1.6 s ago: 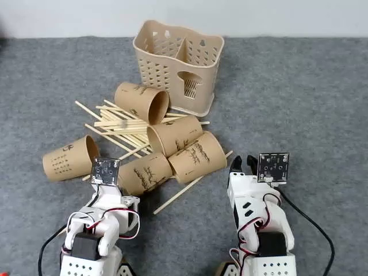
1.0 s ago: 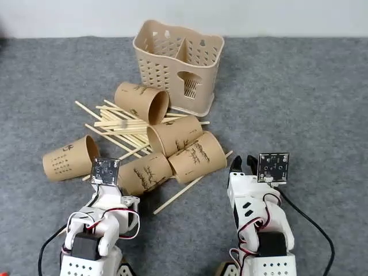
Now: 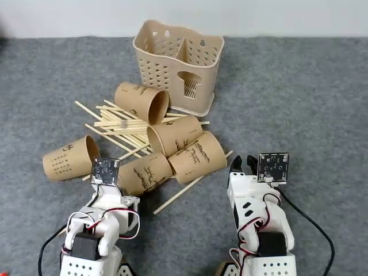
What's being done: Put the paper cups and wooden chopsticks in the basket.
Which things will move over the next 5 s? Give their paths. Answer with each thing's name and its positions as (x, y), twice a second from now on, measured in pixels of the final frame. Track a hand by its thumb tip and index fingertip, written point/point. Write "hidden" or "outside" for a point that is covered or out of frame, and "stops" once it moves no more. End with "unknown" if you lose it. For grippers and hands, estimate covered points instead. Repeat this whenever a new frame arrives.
brown paper cup: (142, 103) (142, 103) (142, 103) (142, 103) (142, 103) (142, 103) (142, 103) (142, 103) (141, 104) (136, 110) (136, 110)
human hand: outside outside outside outside outside outside outside outside (154, 65)/(161, 49) (160, 67)/(162, 50) (148, 48)/(161, 31)

